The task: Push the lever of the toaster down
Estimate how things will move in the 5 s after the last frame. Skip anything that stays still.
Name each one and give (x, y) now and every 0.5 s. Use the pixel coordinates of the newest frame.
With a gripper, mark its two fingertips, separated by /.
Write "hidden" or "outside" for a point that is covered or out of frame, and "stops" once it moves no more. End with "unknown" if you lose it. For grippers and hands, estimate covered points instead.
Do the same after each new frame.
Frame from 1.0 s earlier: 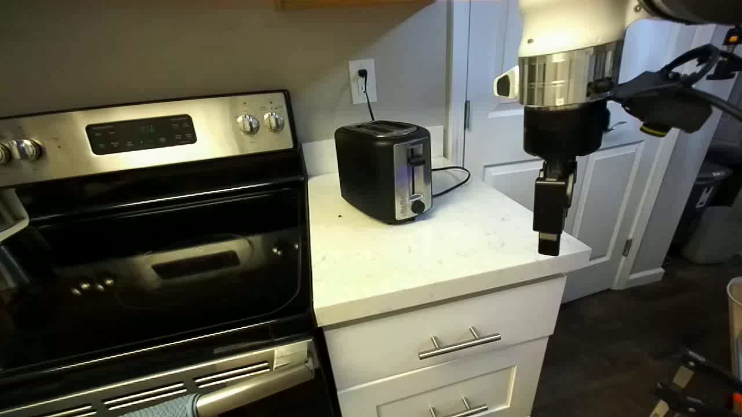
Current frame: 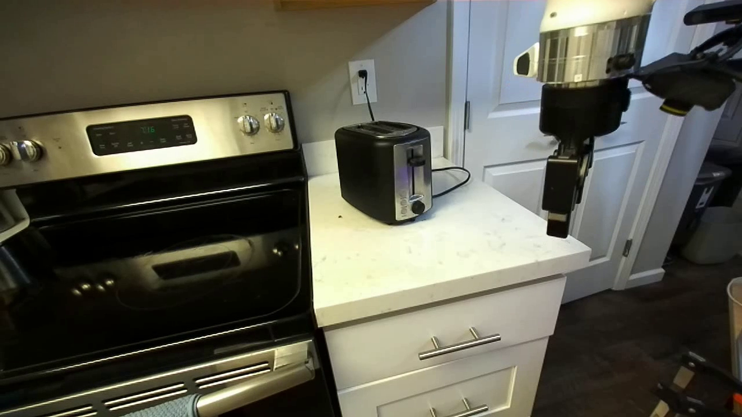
gripper: (571, 202)/(556, 234) (567, 174)/(545, 196) (551, 146)/(536, 154) (542, 115)/(540, 115) (538, 126)/(538, 126) (542, 141)/(542, 141) (541, 138)/(540, 138) (516, 119)/(516, 119) (485, 125)/(484, 125) (454, 146)/(453, 147) (428, 146)/(428, 146)

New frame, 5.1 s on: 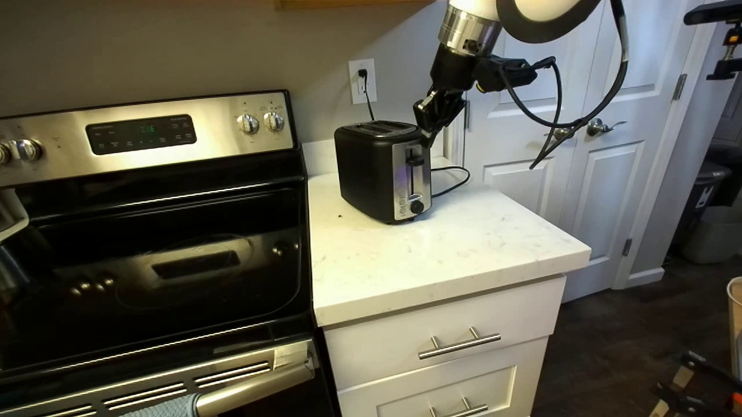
black toaster lever: (416, 160) (411, 162) (410, 163) (410, 163) (410, 168) (410, 177) (409, 185) (407, 192) stops
gripper: (426, 146)/(426, 146) (421, 148)/(420, 148) (415, 153)/(415, 153) (417, 156)/(416, 156) (415, 165)/(415, 165) (410, 172)/(410, 173) (410, 185)/(410, 185) (406, 187)/(406, 187) (403, 186)/(403, 187) (404, 175)/(404, 175) (402, 171)/(402, 171)

